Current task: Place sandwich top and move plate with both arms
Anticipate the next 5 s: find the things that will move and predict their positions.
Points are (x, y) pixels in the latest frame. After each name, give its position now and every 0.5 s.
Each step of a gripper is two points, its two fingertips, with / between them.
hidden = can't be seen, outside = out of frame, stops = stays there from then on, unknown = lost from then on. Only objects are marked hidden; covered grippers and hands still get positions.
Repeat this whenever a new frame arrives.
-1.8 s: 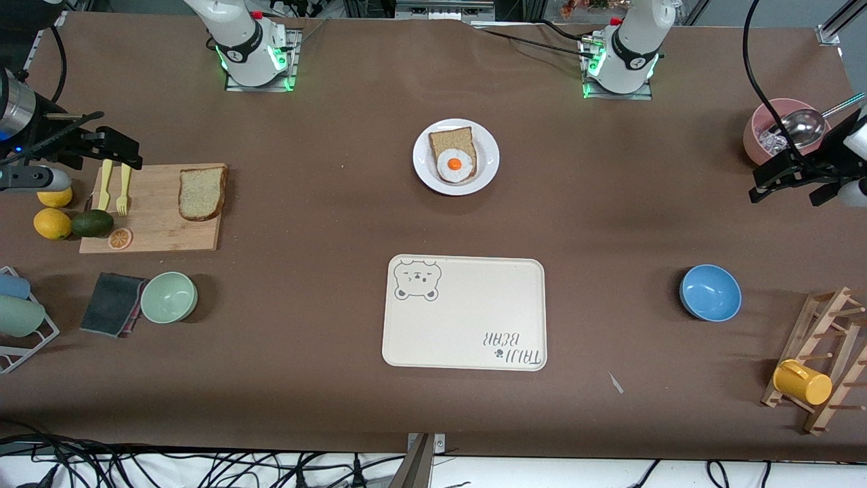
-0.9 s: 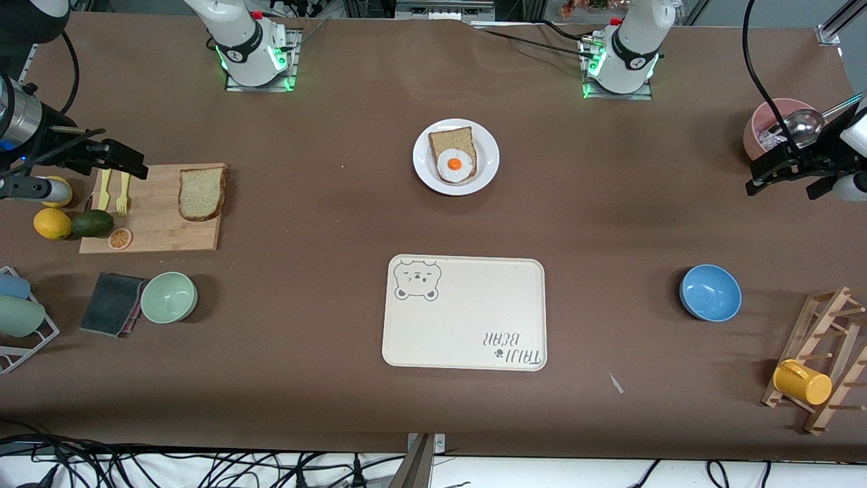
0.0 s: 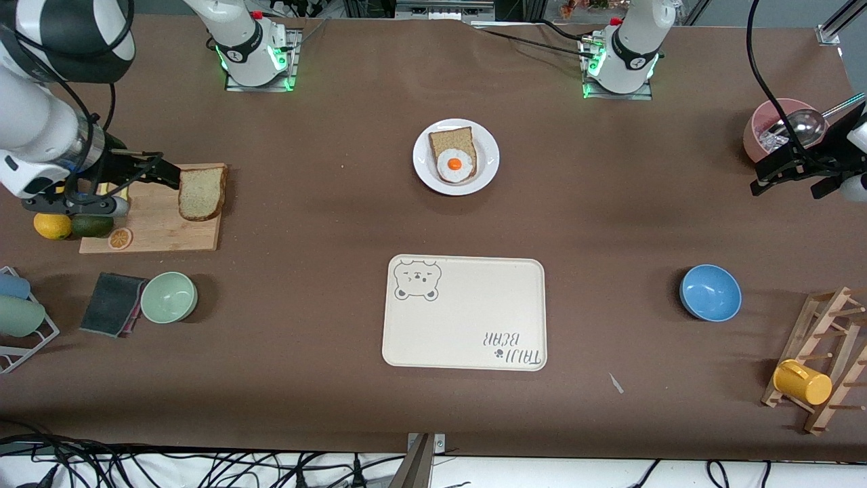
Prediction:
top bread slice: (201, 194) (201, 194) (201, 194) hidden hidden hidden hidden (205, 205) (271, 195) (338, 172) (395, 156)
robot's right gripper: (127, 183)/(176, 185) (164, 195)/(208, 199) (182, 193)/(222, 194) (195, 193)/(232, 196) (197, 194)/(231, 197) (194, 190)/(224, 193) (205, 192)/(211, 192) (202, 194)/(205, 194) (277, 178)/(280, 177) (353, 150)/(355, 149) (406, 141)/(409, 140)

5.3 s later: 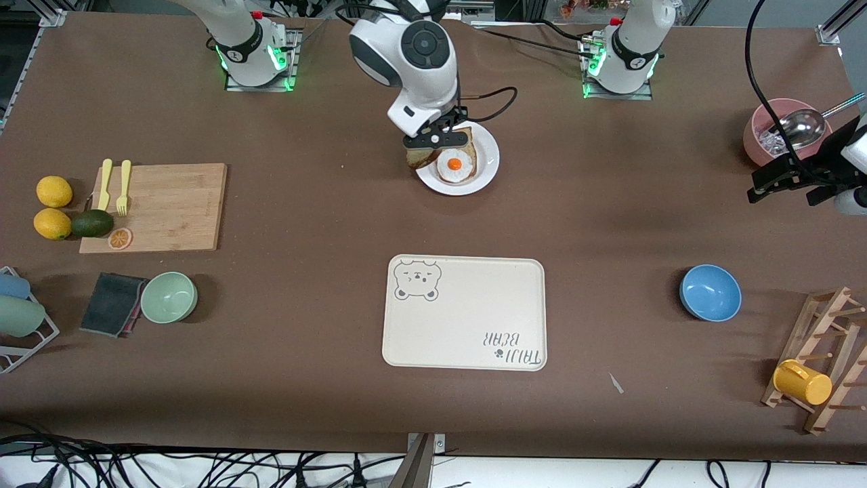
top bread slice: (425, 149) (438, 155) (444, 156) (457, 158) (465, 159) stops
robot's left gripper: (751, 197)/(806, 200) (751, 198)/(806, 200) (749, 200)/(803, 202) (746, 202)/(800, 204) (745, 203)/(799, 205) (746, 207)/(800, 209) (688, 226)/(735, 231) (605, 215)/(638, 225) (532, 202)/(559, 216) (506, 184)/(524, 200) (504, 173)/(514, 187)
robot's right gripper: (436, 129)/(439, 129) (452, 138)/(454, 138) (456, 137)/(458, 137) (451, 132)/(470, 131) (413, 143)/(453, 139) (282, 198)/(325, 199) (159, 191)/(207, 195) (90, 159)/(144, 165) (82, 156)/(137, 162) (81, 158)/(136, 164) (70, 159)/(123, 168)

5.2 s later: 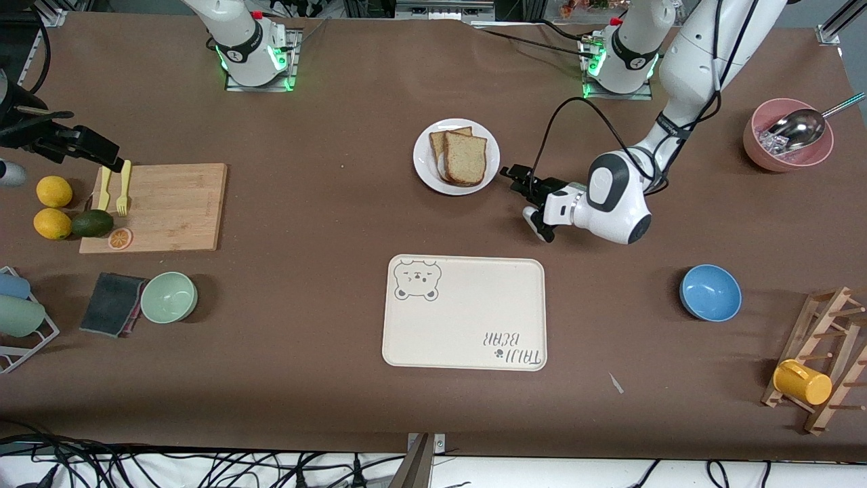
top bread slice: (465, 159) (465, 159) (465, 159) (462, 156) (464, 161) (474, 186) (477, 237) (486, 281) (478, 296) (465, 297) (461, 299)
white round plate: (455, 157) (455, 157) (455, 157) (453, 155) (456, 160) (465, 186) (466, 237) (473, 282) (468, 296) (456, 298) (452, 299)
bottom bread slice: (454, 155) (454, 155) (454, 155) (451, 153) (453, 157) (461, 182) (461, 232) (467, 276) (461, 291) (450, 292) (446, 294)
fried egg: hidden hidden hidden hidden hidden (470, 210) (468, 245) (476, 290) (470, 304) (458, 306) (455, 307)
robot's left gripper: (501, 171)/(511, 184) (491, 165)/(498, 176) (491, 164)/(495, 170) (486, 163)/(488, 167) (485, 163)/(485, 164) (504, 187)/(505, 188) (504, 235)/(504, 236) (515, 281)/(515, 281) (500, 288)/(501, 288) (492, 292)/(493, 292) (487, 291)/(488, 291)
robot's right gripper: (66, 159)/(119, 167) (68, 155)/(122, 163) (73, 152)/(127, 157) (73, 146)/(127, 151) (77, 144)/(132, 148) stops

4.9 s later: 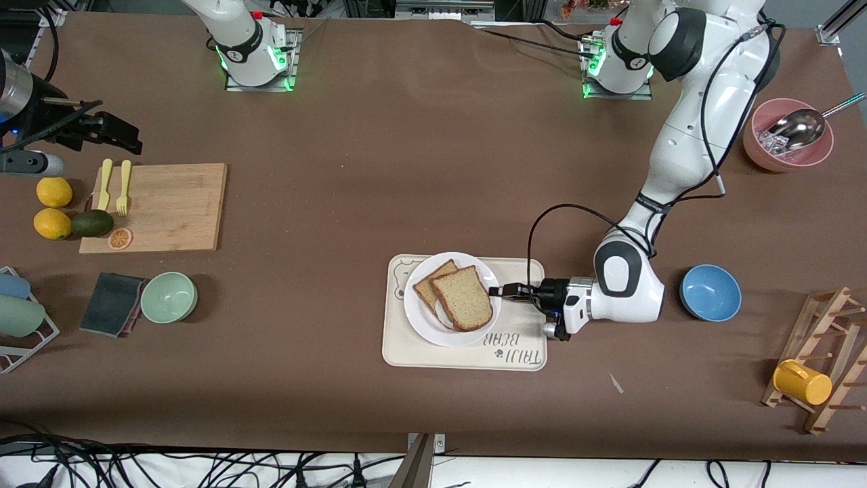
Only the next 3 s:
robot's left gripper: (488, 291)/(489, 292) (485, 292)/(491, 295) (503, 290)/(517, 300) (527, 287)/(545, 301) (566, 276)/(594, 292) (620, 245)/(661, 261) (689, 221)/(739, 232)
robot's right gripper: (83, 146)/(138, 149) (84, 146)/(138, 150) (83, 150)/(137, 154) (83, 153)/(137, 157) (85, 154)/(139, 158) (103, 157)/(157, 158) (95, 158)/(149, 160)

